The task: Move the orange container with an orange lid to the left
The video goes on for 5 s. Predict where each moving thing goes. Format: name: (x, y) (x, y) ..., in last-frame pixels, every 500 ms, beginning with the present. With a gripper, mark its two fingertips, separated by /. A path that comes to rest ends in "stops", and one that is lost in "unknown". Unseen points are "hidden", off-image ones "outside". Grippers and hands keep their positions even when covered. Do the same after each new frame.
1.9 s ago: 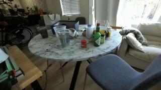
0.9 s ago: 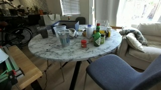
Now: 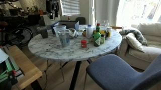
small orange container with orange lid: (84, 44) (84, 44) (84, 44) (84, 44) (84, 44) (84, 44) (84, 44) (84, 44) (80, 39) (72, 26) (57, 12)
gripper: (52, 19)/(56, 17) (54, 24)/(61, 21) (56, 24)/(63, 20) (66, 28)/(72, 24) (74, 35)/(79, 30) (78, 41)/(83, 36) (82, 43)/(86, 38) (83, 45)/(86, 42) (80, 44)/(82, 41) (71, 28)/(73, 27) (56, 12)/(58, 13)

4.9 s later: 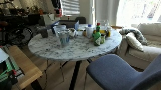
small orange container with orange lid: (59, 13) (44, 6) (40, 5) (39, 1) (39, 2) (40, 4) (42, 9) (45, 17) (49, 25) (50, 28) (51, 29)
gripper: (59, 14)/(60, 14) (43, 6)/(43, 6) (42, 6)/(42, 6) (42, 0)/(40, 2) (41, 2)/(38, 3) (44, 5)/(41, 5) (44, 9)/(41, 10) (48, 20)/(45, 20) (51, 25)/(48, 25) (53, 28)/(50, 28) (53, 29)/(50, 29)

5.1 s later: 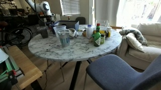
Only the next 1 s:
gripper: (53, 28)/(50, 28) (54, 23)/(49, 23) (52, 20)/(47, 19)

